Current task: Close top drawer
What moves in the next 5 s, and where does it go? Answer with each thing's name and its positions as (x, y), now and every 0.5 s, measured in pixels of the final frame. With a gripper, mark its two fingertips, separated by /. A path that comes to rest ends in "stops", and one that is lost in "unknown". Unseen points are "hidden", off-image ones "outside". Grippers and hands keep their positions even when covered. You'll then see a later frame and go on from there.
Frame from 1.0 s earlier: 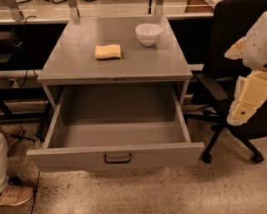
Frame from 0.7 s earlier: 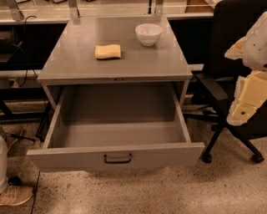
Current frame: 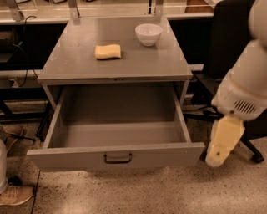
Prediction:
grey drawer with black handle: (117, 127) (117, 127) (117, 127) (117, 127) (117, 127) (117, 127) (117, 127) (117, 118) (117, 115) (117, 108) (117, 103)
robot gripper: (214, 165)/(211, 159) (202, 188)/(199, 181) (198, 195)/(195, 189) (185, 205)/(183, 198) (174, 203)/(173, 196) (166, 190)/(165, 184) (162, 168)/(160, 163) (161, 162)/(159, 157) (156, 153)/(155, 149) (153, 145)/(152, 141) (149, 136)/(148, 133)

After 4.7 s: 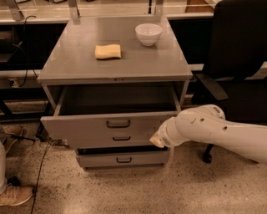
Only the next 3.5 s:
grey drawer with black handle: (117, 105) (117, 102) (118, 99) (118, 97) stops
robot gripper: (152, 142)/(151, 138) (148, 134)/(147, 130) (143, 125)/(142, 122) (141, 120)/(140, 117) (145, 121)/(144, 118) (147, 118)/(146, 115) stops

